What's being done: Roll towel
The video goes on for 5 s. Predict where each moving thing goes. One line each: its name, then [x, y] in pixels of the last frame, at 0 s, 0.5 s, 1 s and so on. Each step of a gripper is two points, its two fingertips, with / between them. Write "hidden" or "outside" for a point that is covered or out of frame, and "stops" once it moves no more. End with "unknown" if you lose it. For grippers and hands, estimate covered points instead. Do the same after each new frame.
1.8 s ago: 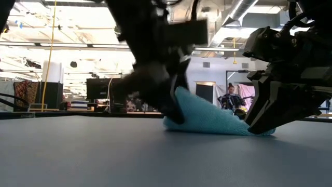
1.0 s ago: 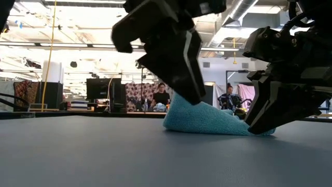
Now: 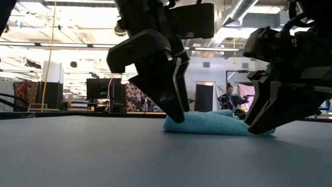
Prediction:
robot's left gripper: [191, 100]/[187, 108] [186, 118]/[182, 129] [181, 103]/[177, 116] [210, 72]/[213, 74] [211, 79]/[217, 81] [227, 64]/[229, 65] [222, 75]/[222, 73] [200, 92]/[198, 93] [218, 78]/[211, 81] [192, 103]/[184, 107] [210, 86]/[203, 97]

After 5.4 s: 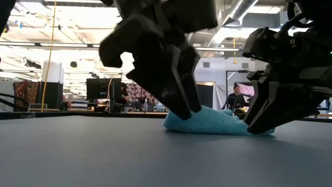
robot's left gripper: [206, 95]/[198, 101] [193, 98]/[188, 107] [192, 104]/[187, 114] [191, 101]/[187, 114] [213, 73]/[205, 77] [192, 107]/[182, 113] [192, 104]/[186, 114] [189, 107]/[186, 113] [181, 128]/[178, 132] [172, 135]/[167, 143] [168, 140]/[167, 142]
robot's right gripper: [250, 135]/[245, 129] [250, 134]/[244, 129] [249, 134]/[244, 129] [250, 135]/[244, 129] [250, 135]/[244, 129] [249, 134]/[244, 129] [249, 134]/[244, 129] [250, 134]/[245, 129] [250, 134]/[245, 129] [250, 134]/[245, 129] [243, 110]/[239, 107]

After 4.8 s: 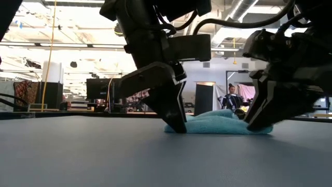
teal towel: [219, 123] [221, 123] [223, 123] [223, 123] [219, 123] [218, 123] [218, 121] [222, 117] [222, 116] [222, 116] [229, 117]
robot's left gripper: [168, 139]/[166, 144] [172, 139]/[170, 143] [174, 137]/[172, 143] [173, 137]/[171, 144] [172, 138]/[170, 144] [172, 135]/[172, 141] [174, 136]/[174, 137] [182, 108]/[182, 108] [187, 106]/[187, 106] [178, 109]/[178, 109] [177, 110]/[177, 110]
robot's right gripper: [250, 130]/[245, 125] [242, 81]/[236, 82] [283, 132]/[260, 122] [240, 117]/[230, 108] [236, 136]/[228, 125] [238, 138]/[233, 128] [242, 136]/[239, 131] [256, 122]/[255, 121] [261, 117]/[261, 117] [247, 116]/[247, 116] [250, 117]/[249, 117]

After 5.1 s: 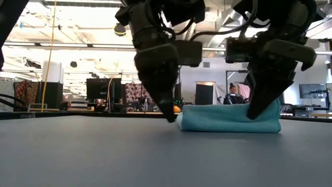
robot's left gripper: [174, 112]/[174, 112] [177, 103]/[177, 104] [195, 72]/[193, 74] [192, 107]/[188, 110] [194, 113]/[191, 118] [194, 114]/[192, 119] [199, 113]/[197, 117] stops
robot's right gripper: [251, 117]/[249, 117] [244, 115]/[243, 114] [244, 115]/[243, 114] [243, 114]/[243, 114] [243, 114]/[243, 113] [240, 73]/[238, 78] [273, 113]/[256, 99] [245, 116]/[237, 102] [258, 131]/[249, 121] [242, 67]/[240, 69] [231, 90]/[230, 92]

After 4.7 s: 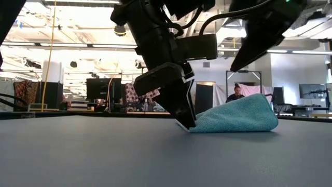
teal towel: [236, 116] [236, 116] [236, 118] [236, 119] [237, 119] [238, 119] [241, 118] stops
robot's left gripper: [198, 114]/[198, 117] [197, 114]/[197, 118] [196, 115]/[196, 118] [196, 115]/[195, 119] [193, 116]/[192, 120] [191, 118]/[190, 120] [192, 118]/[192, 119] [192, 118]/[192, 120] [190, 119]/[190, 120] [188, 117]/[188, 119] [218, 63]/[218, 65]
robot's right gripper: [232, 66]/[231, 70] [235, 101]/[233, 104] [250, 111]/[247, 111] [256, 122]/[253, 122] [260, 128]/[259, 128] [262, 128]/[261, 128] [271, 130]/[267, 129] [254, 101]/[245, 97] [271, 106]/[257, 100] [266, 118]/[254, 111] [267, 131]/[256, 123]

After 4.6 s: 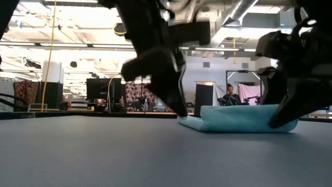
teal towel: [242, 119] [242, 119] [242, 119] [242, 119] [242, 119] [242, 119] [241, 117] [240, 109] [256, 114] [259, 112] [259, 108]
robot's left gripper: [189, 109]/[189, 110] [224, 70]/[224, 72] [232, 90]/[231, 92] [252, 72]/[254, 76] [226, 93]/[226, 103] [218, 110]/[219, 124] [219, 115]/[219, 115] [221, 117]/[221, 117] [244, 106]/[244, 106] [244, 107]/[244, 107] [242, 95]/[242, 95]
robot's right gripper: [270, 123]/[257, 116] [266, 130]/[255, 123] [270, 131]/[259, 126] [270, 131]/[259, 126] [268, 130]/[258, 125] [265, 128]/[256, 124] [266, 129]/[257, 125] [269, 107]/[261, 103] [261, 62]/[254, 63] [300, 58]/[283, 59] [283, 69]/[278, 70]

